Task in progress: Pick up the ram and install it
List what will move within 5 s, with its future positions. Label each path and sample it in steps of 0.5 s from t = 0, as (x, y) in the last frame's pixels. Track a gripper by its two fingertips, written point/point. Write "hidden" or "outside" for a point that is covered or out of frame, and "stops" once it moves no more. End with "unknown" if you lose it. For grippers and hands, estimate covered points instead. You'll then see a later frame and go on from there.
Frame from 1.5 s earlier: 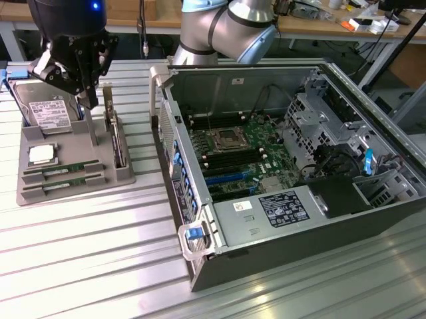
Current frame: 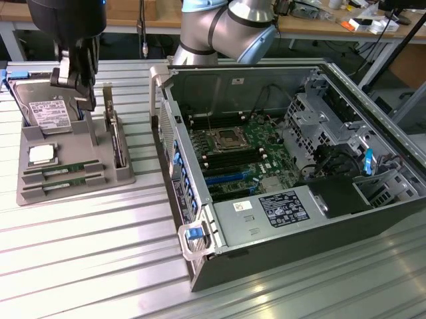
gripper: (89, 106)/(89, 106) (88, 107)/(88, 107) (87, 107)/(88, 108) (87, 104)/(88, 111) (75, 106)/(77, 118) (69, 116)/(70, 128) (66, 127)/(68, 139) (65, 136)/(67, 148) (66, 145)/(67, 157) (66, 151)/(68, 164) (68, 161)/(69, 173)

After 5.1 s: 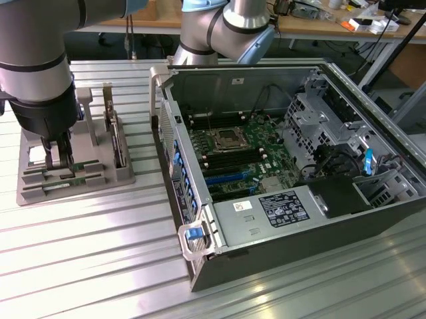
green RAM stick: (63, 184) (63, 184) (63, 184) (63, 184) (63, 184) (63, 184) (62, 181) (60, 177) (59, 173) (55, 166) (51, 158)
gripper: (68, 162)/(69, 174) (68, 166)/(69, 178) (69, 169)/(70, 181) (69, 173)/(71, 184) (67, 175)/(68, 186) (67, 180)/(67, 181) (67, 180)/(67, 181) (66, 177)/(66, 178) (63, 171)/(63, 172) (60, 163)/(60, 164) (57, 158)/(58, 159)

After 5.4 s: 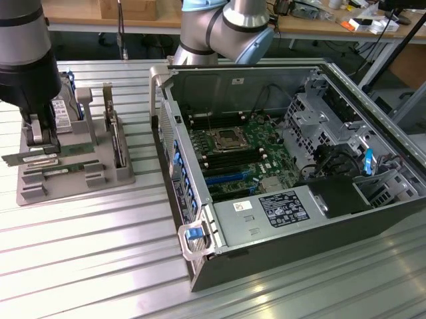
green RAM stick: (48, 154) (42, 144) (33, 126) (28, 114) (32, 112) (78, 109) (114, 106) (141, 105) (174, 102) (197, 100) (217, 99)
gripper: (53, 147)/(53, 148) (48, 137)/(48, 138) (42, 121)/(42, 122) (35, 106)/(35, 107) (41, 105)/(41, 106) (84, 103)/(84, 104) (117, 101)/(117, 102) (146, 99)/(146, 100) (174, 97)/(174, 98) (206, 95)/(207, 96) (228, 94)/(228, 95)

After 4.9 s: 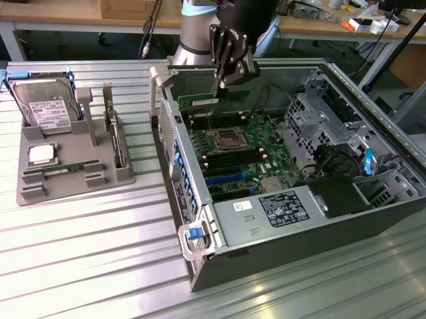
green RAM stick: (214, 99) (228, 98) (243, 97) (257, 97) (272, 96) (275, 96) (276, 96) (277, 97) (277, 98) (274, 105) (270, 112)
gripper: (222, 94)/(223, 95) (246, 93)/(247, 94) (270, 91)/(271, 92) (280, 91)/(280, 92) (280, 91)/(280, 91) (284, 91)/(284, 91) (284, 91)/(284, 91) (284, 91)/(284, 91) (282, 93)/(283, 94) (279, 100)/(279, 101) (274, 109)/(275, 110)

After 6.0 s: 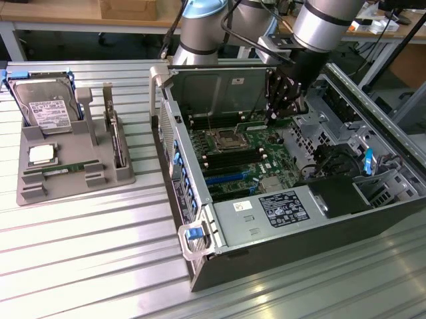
green RAM stick: (264, 126) (261, 130) (259, 134) (256, 137) (253, 141) (250, 144) (245, 149) (241, 154) (239, 156) stops
gripper: (268, 122)/(268, 122) (265, 125)/(265, 126) (262, 130)/(262, 131) (260, 134)/(261, 135) (259, 136)/(259, 137) (253, 140)/(254, 141) (248, 146)/(248, 147) (244, 151)/(244, 152) stops

